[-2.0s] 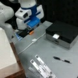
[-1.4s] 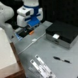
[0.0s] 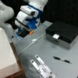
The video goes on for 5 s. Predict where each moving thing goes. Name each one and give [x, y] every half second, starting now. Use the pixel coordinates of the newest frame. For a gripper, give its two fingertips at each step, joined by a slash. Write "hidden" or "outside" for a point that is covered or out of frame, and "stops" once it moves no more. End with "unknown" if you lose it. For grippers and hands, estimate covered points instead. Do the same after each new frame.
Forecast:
robot gripper: [19, 34]/[28, 31] [17, 34]/[24, 33] [16, 33]/[21, 36] [7, 38]/[12, 41] [6, 37]/[11, 40] [5, 36]/[10, 39] [4, 36]/[8, 38] [2, 35]/[7, 36] [0, 36]/[4, 37] [1, 36]/[5, 36] [2, 36]/[6, 36]

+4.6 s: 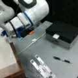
white spiral notebook: [1, 51] [1, 51] [1, 51] [3, 49] [6, 47] [15, 42] [25, 38] [32, 41] [36, 46] [36, 52] [36, 54]
robot gripper: [1, 36]/[6, 36] [3, 36]/[6, 36] [4, 36]/[5, 37] [7, 35]/[8, 35] [11, 32]/[12, 33] [20, 27]/[21, 28] [28, 24]/[29, 25] [35, 26]/[35, 27] [38, 33]/[39, 34] [38, 38]/[39, 39] [38, 41]/[39, 41]

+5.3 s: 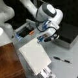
white spiral notebook: [36, 56] [37, 58] [38, 61] [40, 64] [42, 68] [44, 71] [44, 72] stops
robot gripper: [38, 42]/[39, 43] [39, 45]/[40, 45] [39, 47]/[40, 48] [40, 48]/[40, 49] [42, 47]/[39, 49] [43, 46]/[38, 49] [40, 42]/[37, 44] [37, 37]/[37, 39] [34, 36]/[35, 37] [31, 34]/[32, 34] [28, 33]/[31, 32]

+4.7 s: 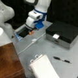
robot gripper: [30, 33]/[31, 33] [27, 33]/[31, 31] [25, 32]/[32, 29] [27, 32]/[30, 30] [28, 32]/[29, 31] [28, 33]/[29, 32] [28, 33]/[29, 33] [29, 35]/[30, 34] [30, 36]/[31, 36] [31, 38]/[32, 38] [32, 40]/[33, 39]

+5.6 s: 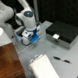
robot gripper: [33, 41]/[34, 40] [34, 42]/[35, 41] [33, 39]/[34, 39] [32, 37]/[34, 36] [31, 35]/[34, 33] [28, 35]/[36, 30] [27, 34]/[37, 27] [30, 34]/[40, 26] [35, 37]/[45, 25] [43, 39]/[50, 27] [48, 42]/[55, 30]

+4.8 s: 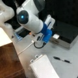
robot gripper: [47, 42]/[54, 30] [50, 43]/[56, 31] [53, 45]/[58, 33] [54, 44]/[58, 33] [54, 43]/[58, 32] [53, 42]/[57, 31] [54, 42]/[57, 31] [55, 41]/[58, 31] [56, 41]/[58, 30] [57, 40]/[59, 32] [58, 37]/[58, 34]

